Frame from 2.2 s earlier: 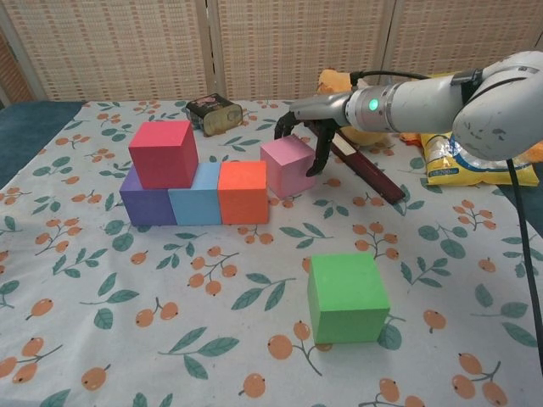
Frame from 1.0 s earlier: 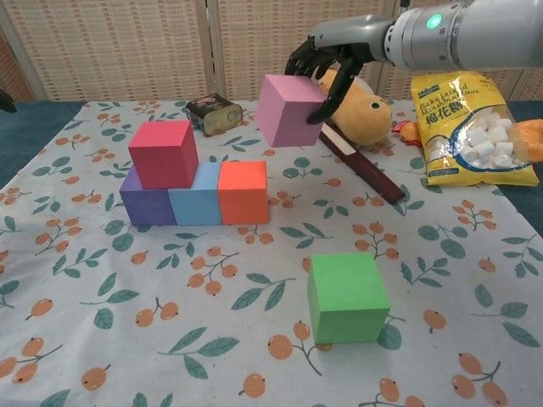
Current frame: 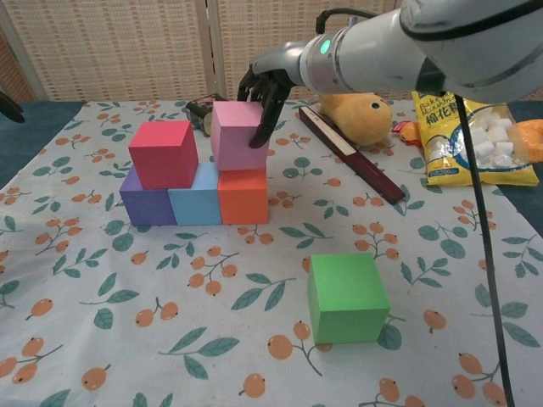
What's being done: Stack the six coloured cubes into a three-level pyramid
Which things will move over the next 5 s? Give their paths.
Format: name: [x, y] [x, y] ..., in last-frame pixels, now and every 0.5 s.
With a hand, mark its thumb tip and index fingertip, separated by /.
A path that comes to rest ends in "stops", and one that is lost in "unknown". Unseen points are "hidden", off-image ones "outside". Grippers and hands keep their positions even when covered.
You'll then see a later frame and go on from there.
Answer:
pink cube: [240, 136] [228, 144] [223, 151] [221, 153] [221, 153] [223, 146] [224, 147] [221, 148] [216, 150] stops
right robot hand: [252, 145]/[239, 107] [239, 153]/[227, 116] [236, 156]/[212, 106] [237, 154]/[202, 106] [241, 160]/[208, 117] [241, 157]/[215, 116] [240, 158]/[219, 118] [236, 159]/[218, 119] [231, 161]/[214, 121] stops
left robot hand: [23, 120]/[20, 110] [22, 124]/[20, 113] [21, 124]/[19, 113] [17, 123]/[15, 114] [12, 122]/[10, 112] [10, 119]/[8, 109] [9, 119]/[7, 109] [8, 120]/[7, 109] [6, 121]/[4, 110] stops

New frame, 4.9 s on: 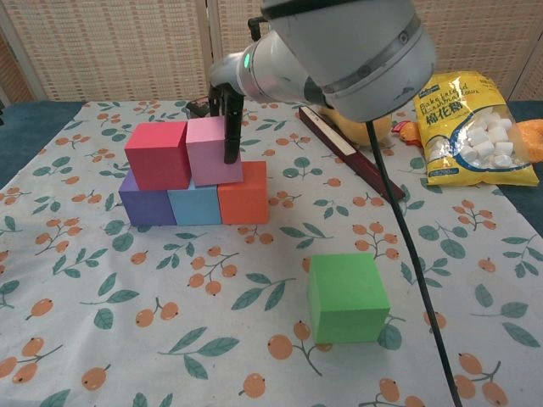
right robot hand: [229, 162]/[214, 122] [228, 163]/[213, 122] [226, 164]/[211, 124] [225, 163]/[210, 117] [227, 159]/[208, 101] [250, 122]/[232, 68] [276, 76]/[268, 73] [288, 80]/[265, 114] [278, 99]/[259, 134] [263, 108]/[247, 139] [259, 110]/[243, 141]
left robot hand: [3, 124]/[1, 112] outside outside outside [10, 125]/[8, 113] [15, 149]/[26, 122] [25, 193]/[62, 141] [52, 202]/[89, 161] [59, 205]/[97, 156] [70, 203]/[108, 156] [84, 203]/[122, 156]

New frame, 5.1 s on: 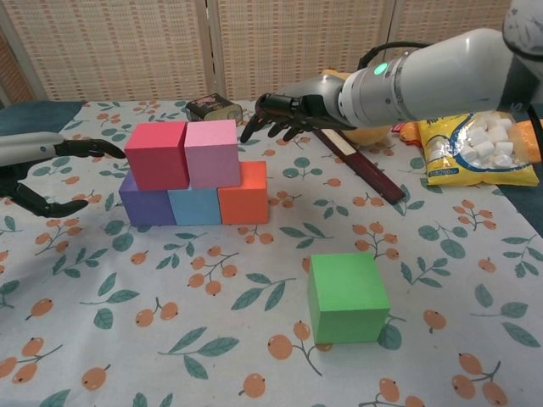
right robot hand: [258, 110]/[242, 142] [254, 112]/[238, 143] [253, 113]/[238, 144] [253, 113]/[238, 144] [255, 113]/[239, 143] [258, 113]/[243, 141] [273, 99]/[255, 127] [321, 102]/[286, 105] [368, 184]/[315, 130] [374, 282]/[319, 198] [379, 318]/[320, 233]
left robot hand: [87, 203]/[125, 156] [93, 204]/[130, 159] [99, 204]/[134, 160] [101, 201]/[135, 159] [103, 202]/[136, 160] [99, 202]/[132, 159] [91, 195]/[127, 152] [49, 151]/[80, 116] [1, 109]/[16, 93] [3, 107]/[6, 100] [2, 107]/[6, 101]

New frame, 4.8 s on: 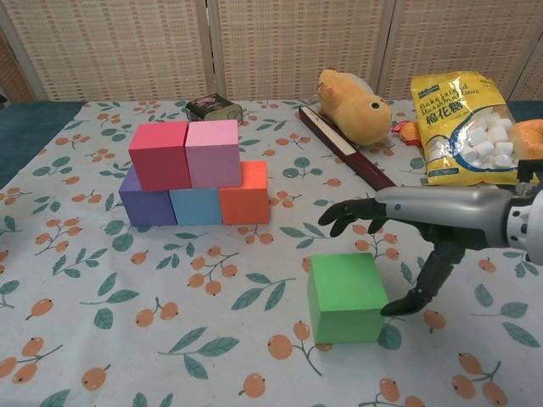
green cube: [347, 298] [347, 298] [346, 291] [345, 214] [298, 103] [228, 75] [191, 99] [176, 102] [176, 107] stops
right robot hand: [382, 313]/[320, 223] [376, 325]/[320, 249] [370, 321]/[325, 253] [367, 241]/[323, 172] [322, 121]/[279, 55] [249, 83]/[212, 36] [210, 104]/[180, 65] [192, 107]/[167, 70] [192, 112]/[168, 75] [193, 115]/[169, 78] [192, 114]/[166, 73]
left robot hand: [3, 107]/[6, 101] [2, 107]/[5, 102] [1, 108]/[4, 103] [7, 107]/[3, 100] [14, 114]/[7, 104] [16, 119]/[8, 109] [15, 125]/[8, 115] [16, 127]/[8, 118] stops

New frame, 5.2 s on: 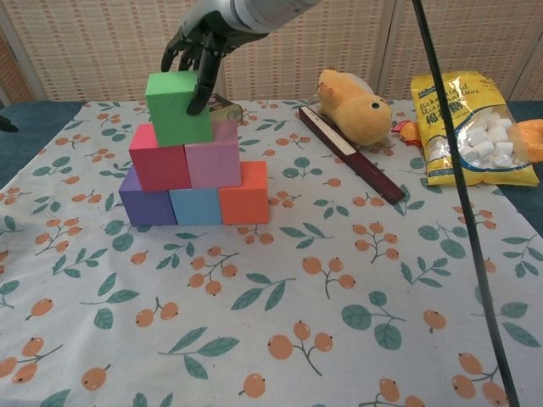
right robot hand: [191, 113]/[164, 71] [191, 111]/[171, 75] [191, 109]/[175, 73] [191, 110]/[177, 73] [189, 113]/[177, 76] [190, 114]/[174, 66] [195, 114]/[175, 62] [195, 113]/[180, 74] [192, 108]/[181, 69] [189, 110]/[179, 71] [187, 113]/[179, 73]

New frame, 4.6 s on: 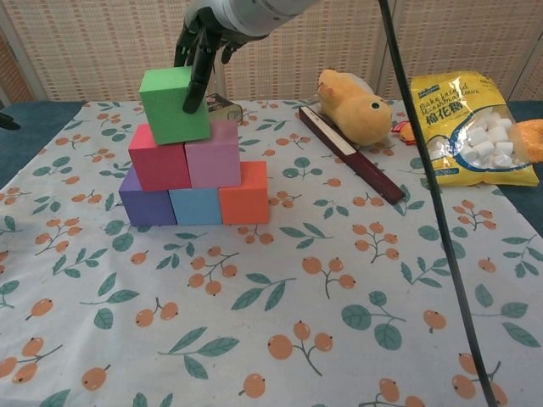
right robot hand: [187, 111]/[178, 72] [187, 114]/[179, 74] [187, 114]/[180, 74] [187, 116]/[180, 75] [192, 109]/[180, 58] [195, 109]/[178, 61] [194, 116]/[172, 74] [192, 119]/[171, 75] [192, 114]/[180, 68] [192, 116]/[183, 71] [188, 119]/[177, 74]
left robot hand: [19, 127]/[11, 119] [19, 129]/[11, 120] [19, 130]/[12, 120] [20, 131]/[13, 122] [18, 129]/[10, 120] [13, 126]/[6, 117] [8, 123]/[1, 115] stops

